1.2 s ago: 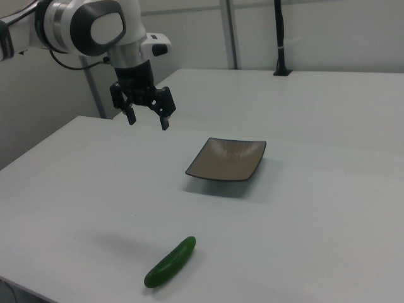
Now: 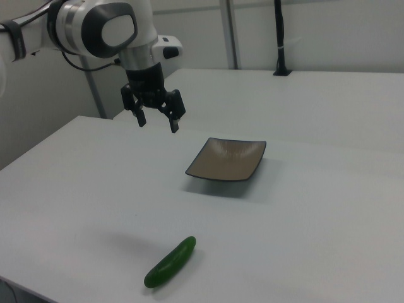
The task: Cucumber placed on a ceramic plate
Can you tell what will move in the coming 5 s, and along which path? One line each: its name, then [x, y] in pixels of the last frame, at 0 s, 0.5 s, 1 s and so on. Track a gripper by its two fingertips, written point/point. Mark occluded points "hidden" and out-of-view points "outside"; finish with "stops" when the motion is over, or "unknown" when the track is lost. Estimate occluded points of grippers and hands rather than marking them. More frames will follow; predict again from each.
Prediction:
green cucumber: [170, 263] [170, 263] [170, 263] [170, 263] [170, 263] [170, 263] [170, 263] [169, 256] [167, 247] [161, 187] [174, 160]
gripper: [174, 131]/[145, 126] [174, 151]/[145, 145] [170, 194]/[141, 186] [169, 230]/[142, 220] [175, 252]/[147, 242] [182, 264]/[156, 254] [184, 271]/[163, 261] [179, 271]/[167, 266] [176, 256]/[165, 252] [171, 194]/[160, 191] [174, 151]/[162, 147]

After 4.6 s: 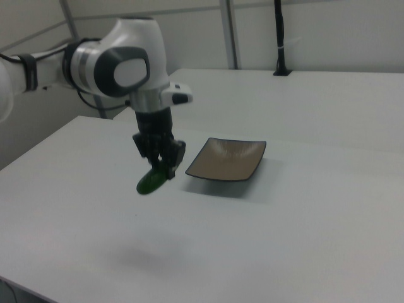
green cucumber: [160, 173] [178, 157] [197, 140] [215, 124] [223, 138] [228, 148] [230, 152] [233, 156] [234, 157] stops
gripper: [171, 177]/[159, 174] [178, 145]/[166, 141] [206, 123]/[195, 120] [224, 127]/[213, 124] [233, 146]/[223, 144] [237, 152]/[227, 150] [241, 154]/[222, 150] [239, 130]/[215, 128] [214, 105]/[187, 103] [178, 110]/[150, 106] [141, 122]/[113, 116]

